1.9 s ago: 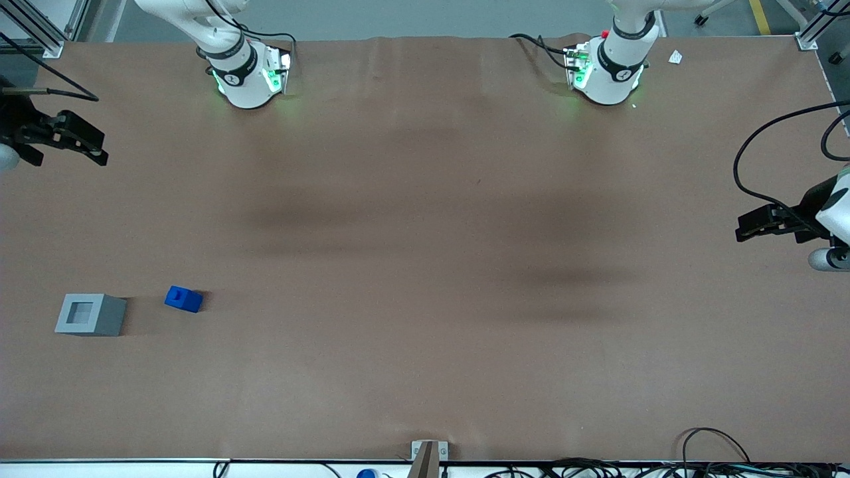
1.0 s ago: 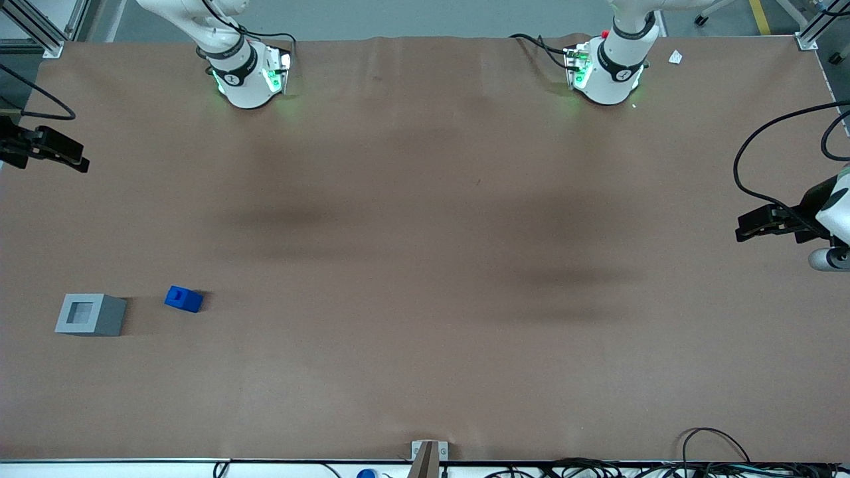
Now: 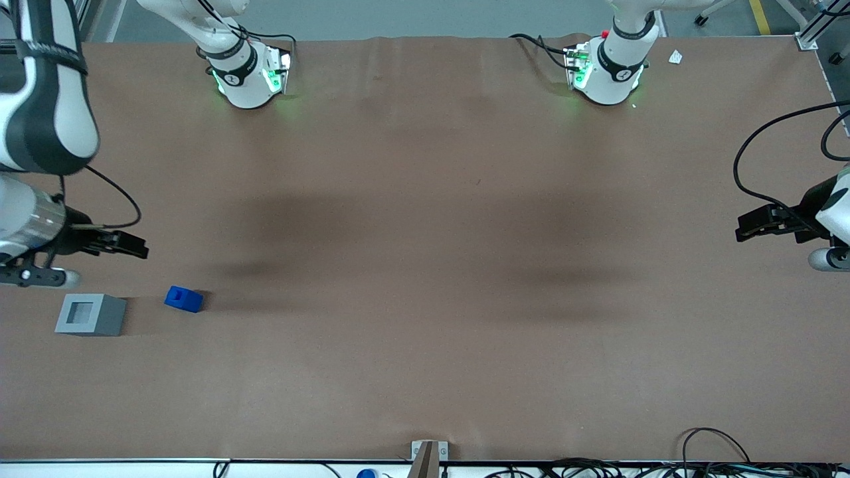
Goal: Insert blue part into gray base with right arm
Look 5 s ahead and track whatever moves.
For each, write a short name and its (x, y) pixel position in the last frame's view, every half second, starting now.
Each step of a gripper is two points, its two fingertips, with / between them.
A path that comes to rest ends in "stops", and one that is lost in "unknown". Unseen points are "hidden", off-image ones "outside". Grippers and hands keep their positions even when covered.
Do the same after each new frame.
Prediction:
gripper: (103, 252)/(146, 254) (137, 277)/(174, 280) (148, 298)/(182, 303) (160, 297)/(191, 308) (166, 298)/(196, 310) (163, 299)/(194, 310) (162, 298)/(192, 309) (163, 295)/(193, 307) (165, 295)/(192, 305) stops

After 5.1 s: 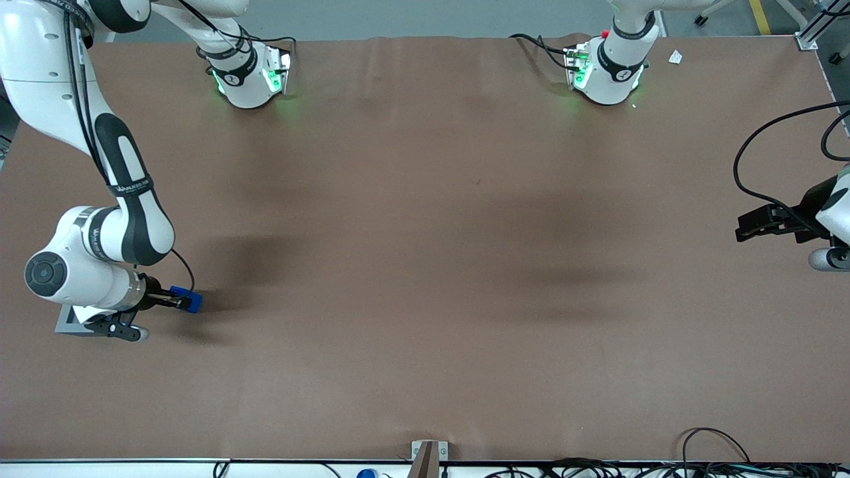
blue block part: (185, 300) (144, 301) (88, 294) (64, 308) (67, 312) stops
gripper: (171, 298)/(188, 303) (130, 302)/(151, 303) (69, 295)/(90, 294) (47, 311)/(68, 311) (48, 313)/(69, 313) (48, 309)/(69, 310) (53, 310)/(74, 310) (54, 311)/(75, 311) (55, 313)/(76, 313) (56, 315)/(77, 315) (52, 317)/(88, 317)

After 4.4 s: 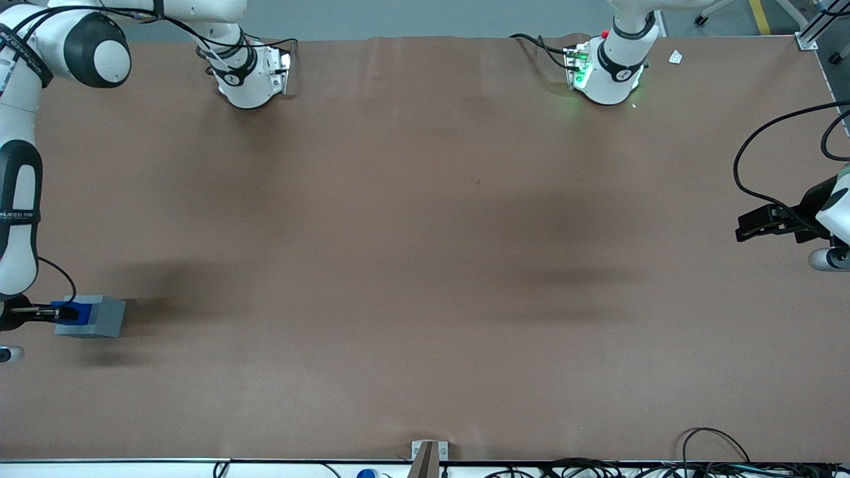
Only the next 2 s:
gripper: (56, 315)/(77, 315) (54, 316)/(87, 316) (34, 320)/(75, 320) outside/(40, 312) outside/(45, 257)

